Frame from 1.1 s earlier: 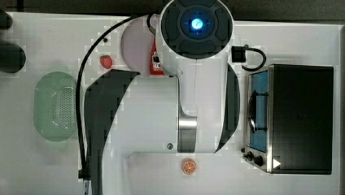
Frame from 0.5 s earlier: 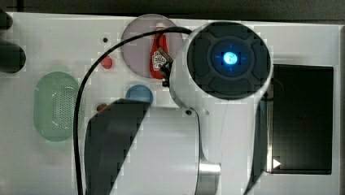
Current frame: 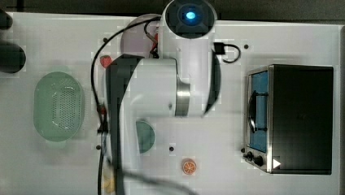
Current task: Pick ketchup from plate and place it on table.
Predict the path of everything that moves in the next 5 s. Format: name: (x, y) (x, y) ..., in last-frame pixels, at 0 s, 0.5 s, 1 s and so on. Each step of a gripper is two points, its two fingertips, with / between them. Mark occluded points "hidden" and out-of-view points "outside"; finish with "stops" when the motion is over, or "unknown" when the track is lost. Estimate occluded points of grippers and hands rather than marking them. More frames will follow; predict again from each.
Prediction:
red ketchup bottle: (159, 53) hidden hidden hidden (159, 53) hidden (162, 57) hidden hidden hidden (185, 108)
gripper: (186, 84)/(162, 66) (176, 77)/(153, 69) (176, 63)/(153, 61) (173, 54)/(152, 52) (170, 56)/(153, 55) (168, 54)/(154, 54) (173, 60)/(158, 59) (188, 40)/(168, 37) (203, 75)/(183, 71) (197, 109)/(181, 106) (196, 113)/(178, 108)

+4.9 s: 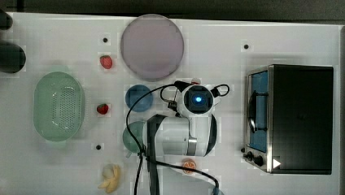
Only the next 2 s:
gripper: (195, 112)/(180, 108) (197, 111)/(175, 105) (200, 87)/(178, 75) (205, 65)/(179, 43) (207, 71)/(178, 45)

